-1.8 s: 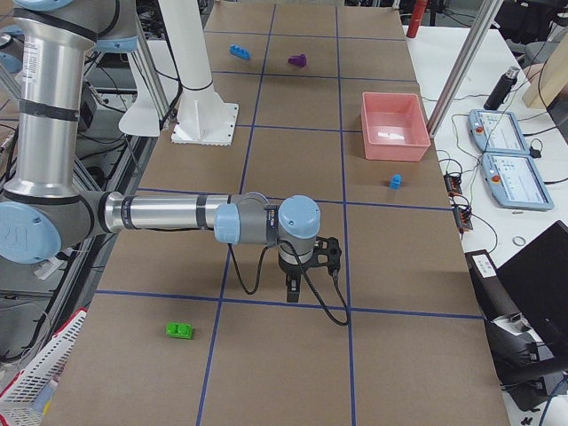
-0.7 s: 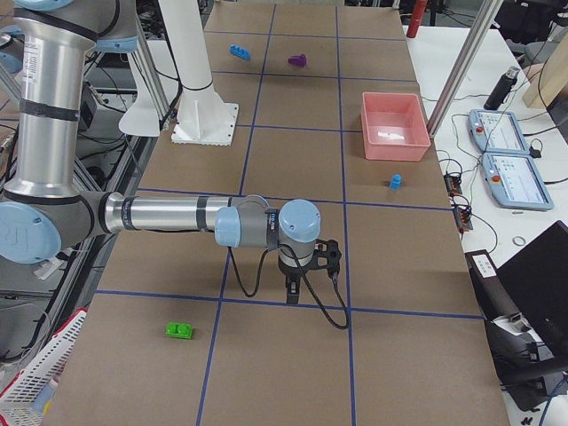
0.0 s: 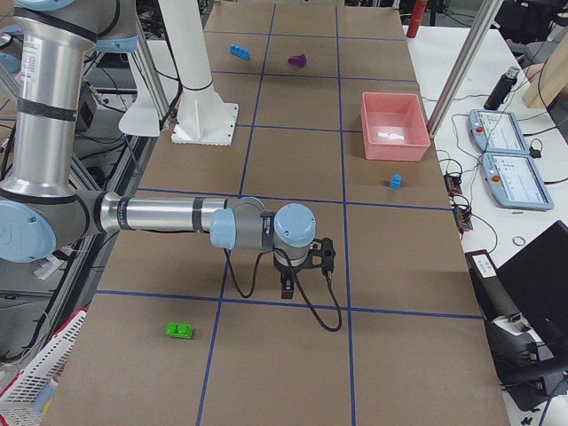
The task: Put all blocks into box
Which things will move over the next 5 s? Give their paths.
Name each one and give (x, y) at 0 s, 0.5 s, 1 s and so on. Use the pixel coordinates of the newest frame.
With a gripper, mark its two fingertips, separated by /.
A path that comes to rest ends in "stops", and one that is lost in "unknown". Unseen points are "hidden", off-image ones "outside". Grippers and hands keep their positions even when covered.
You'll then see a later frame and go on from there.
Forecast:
green block: (179, 331) (179, 331) (179, 331) (179, 331) (179, 331) (179, 331) (179, 331) (181, 331) (187, 330) (219, 301) (268, 253)
robot's left gripper: outside/(305, 5) (309, 3)/(306, 9) (310, 3)/(307, 9) (310, 3)/(307, 9) (310, 2)/(307, 8) (310, 1)/(307, 7) (310, 0)/(307, 6) (310, 0)/(307, 6) (310, 1)/(307, 7) (306, 15)/(301, 21) (293, 31)/(284, 37)
robot's right gripper: (284, 261)/(283, 292) (240, 283)/(237, 313) (208, 303)/(202, 334) (197, 314)/(189, 345) (190, 318)/(181, 348) (188, 315)/(179, 345) (185, 317)/(177, 345) (183, 317)/(176, 342) (182, 323)/(179, 334) (213, 285)/(211, 296) (270, 242)/(269, 253)

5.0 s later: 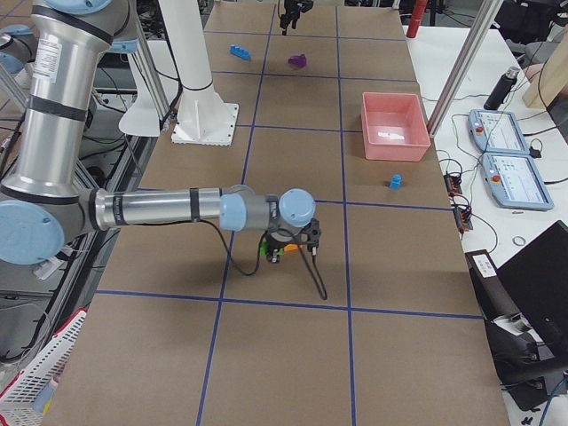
green block: (272, 249) (332, 182) (363, 148) (374, 138) (384, 127) (388, 127) (384, 135) (383, 135) (383, 134) hidden hidden
long blue block: (240, 52) (240, 52) (240, 52) (240, 52) (240, 52) (240, 52) (240, 52) (240, 52) (244, 51) (270, 47) (308, 58)
robot's left gripper: (291, 32)/(283, 38) (276, 36)/(265, 42) (264, 41)/(253, 47) (257, 45)/(246, 50) (254, 45)/(243, 50) (248, 47)/(237, 53) (245, 50)/(235, 55) (243, 51)/(237, 55) (243, 51)/(239, 54) (271, 47)/(268, 50) (307, 48)/(305, 51)
robot's right gripper: (276, 239)/(275, 249) (342, 176)/(341, 185) (376, 128)/(375, 135) (394, 118)/(392, 125) (391, 119)/(389, 125) (388, 121)/(386, 127) (391, 111)/(388, 125) (396, 104)/(391, 123) (391, 118)/(386, 139) (380, 146)/(375, 168) (359, 177)/(355, 200)

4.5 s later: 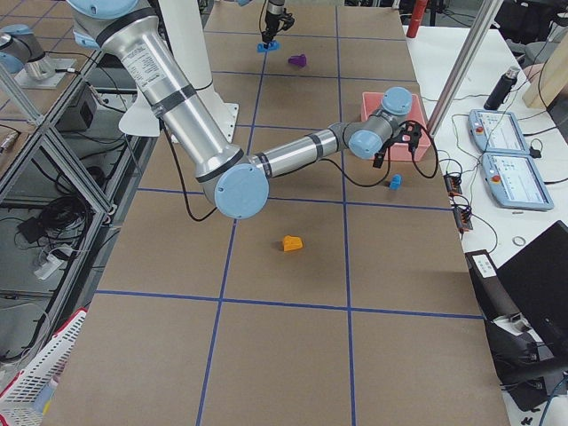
orange block: (292, 243) (292, 243) (292, 243) (292, 243) (292, 243) (292, 243) (292, 243) (292, 243) (293, 241) (317, 214) (357, 170)
long blue block: (268, 46) (307, 57) (346, 69) (385, 80) (391, 103) (393, 122) stops
robot's left gripper: (270, 48)/(267, 50) (306, 48)/(304, 51) (345, 65)/(346, 68) (385, 82)/(386, 84) (397, 81)/(399, 85) (396, 75)/(402, 84) (395, 76)/(401, 84) (393, 79)/(399, 87) (392, 80)/(398, 89) (384, 75)/(389, 83) (358, 59)/(355, 69)
robot's right gripper: (380, 145)/(376, 166) (360, 176)/(356, 198) (342, 201)/(344, 225) (325, 208)/(329, 232) (312, 214)/(316, 237) (306, 220)/(309, 242) (298, 225)/(300, 247) (288, 232)/(291, 254) (285, 239)/(286, 248) (306, 215)/(307, 223) (359, 151)/(360, 158)

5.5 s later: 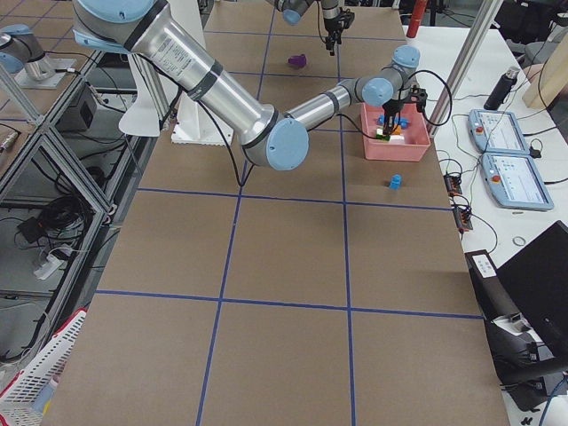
orange block: (393, 130) (391, 133) (388, 137) (386, 139) (386, 139) (386, 139) hidden hidden hidden hidden hidden
purple block: (297, 60) (297, 60) (297, 60) (297, 60) (298, 60) (299, 59) (324, 64) (361, 71) (368, 87) (375, 103) (378, 112)
robot's left gripper: (340, 46)/(334, 57) (323, 37)/(316, 47) (311, 43)/(303, 52) (304, 54)/(295, 62) (302, 59)/(296, 65) (300, 61)/(297, 64) (323, 61)/(320, 65) (361, 72)/(361, 76) (389, 82)/(390, 86) (395, 86)/(396, 91) (395, 79)/(398, 89)
robot's right gripper: (384, 128)/(384, 135) (389, 123)/(388, 129) (387, 118)/(386, 130) (389, 110)/(387, 126) (389, 108)/(387, 126) (390, 110)/(388, 128) (393, 140)/(393, 160) (401, 165)/(403, 183) (405, 166)/(408, 184) (401, 169)/(403, 186) (397, 174)/(398, 191)

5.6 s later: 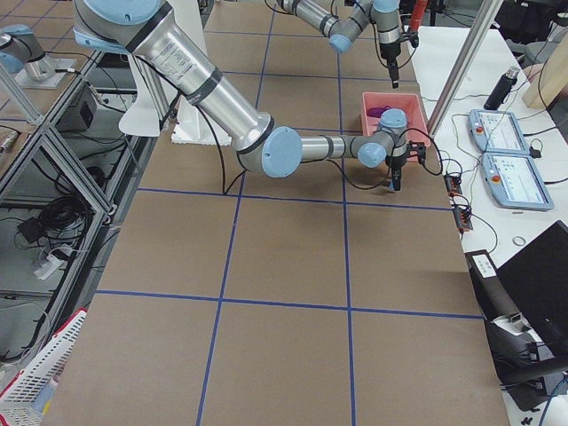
small blue block: (395, 183) (397, 180) (392, 155) (385, 127) hidden hidden hidden (372, 130) stops
robot's left gripper: (393, 78)/(396, 89) (392, 73)/(395, 82) (380, 42)/(379, 52) (364, 9)/(359, 19) outside/(347, 2) outside outside outside outside stops
robot's right gripper: (397, 179)/(397, 190) (402, 177)/(402, 184) (415, 140)/(415, 147) (396, 125)/(395, 131) (384, 118)/(382, 131) (377, 128)/(374, 146) (355, 180)/(356, 202) (344, 223)/(348, 250) (315, 252)/(321, 282) (307, 255)/(312, 286) (306, 258)/(311, 289)

